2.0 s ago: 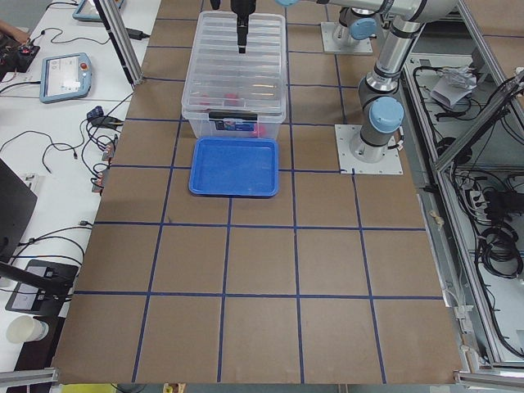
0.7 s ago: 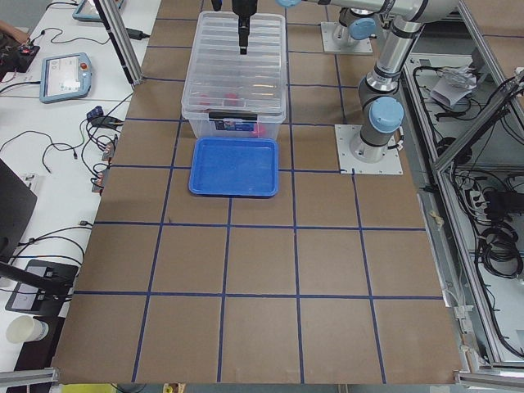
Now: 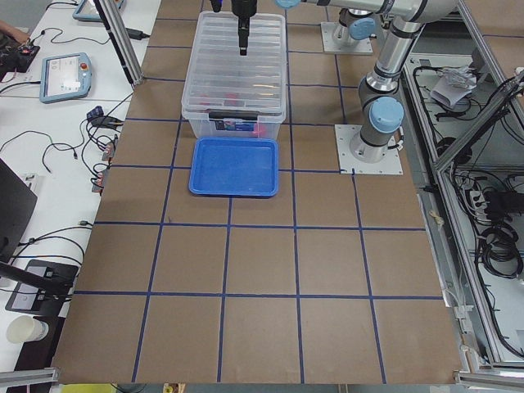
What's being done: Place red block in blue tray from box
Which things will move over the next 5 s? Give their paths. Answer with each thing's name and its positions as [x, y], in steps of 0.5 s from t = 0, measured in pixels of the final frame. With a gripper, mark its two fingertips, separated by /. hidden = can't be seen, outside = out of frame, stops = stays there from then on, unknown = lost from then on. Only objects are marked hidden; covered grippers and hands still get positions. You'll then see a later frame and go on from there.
clear plastic box lid: [237, 61] [237, 53] [238, 45] [239, 38] [240, 34] [240, 30] stops
robot's left gripper: [243, 56]/[244, 40] [243, 57]/[244, 40] [243, 57]/[243, 40] [242, 57]/[243, 40] [242, 57]/[243, 40] [242, 57]/[242, 40] [237, 70]/[238, 53] [228, 96]/[230, 80] [226, 109]/[228, 93] [227, 118]/[227, 102] [231, 123]/[232, 107]
robot's right gripper: [241, 21]/[241, 8] [241, 18]/[240, 4] [240, 11]/outside [240, 3]/outside outside outside outside outside outside stops

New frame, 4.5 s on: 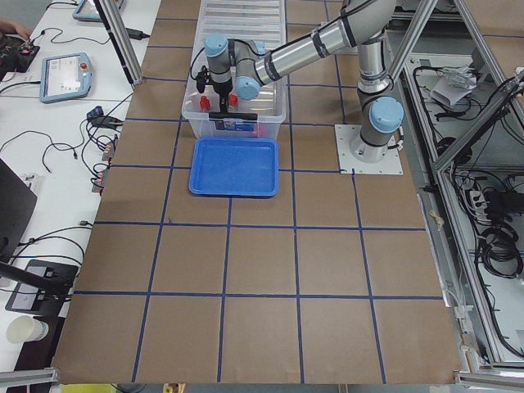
red block: hidden hidden hidden hidden hidden hidden [227, 132] [232, 155] [235, 168] stops
robot's left gripper: [226, 118]/[227, 102] [231, 123]/[232, 107] [234, 127]/[234, 111] [230, 127]/[230, 117] [222, 115]/[222, 109] [219, 105]/[218, 98] [224, 142]/[223, 135] [230, 170]/[229, 163] [229, 173]/[228, 160] [224, 135]/[224, 115] [234, 73]/[234, 56]

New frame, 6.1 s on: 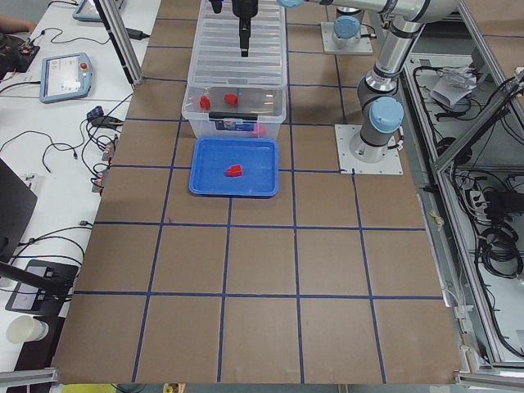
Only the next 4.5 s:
clear plastic box lid: [239, 41] [238, 49] [237, 57] stops
robot's right gripper: [244, 4]/outside [242, 9]/outside [243, 14]/[243, 4] [241, 2]/outside outside outside stops

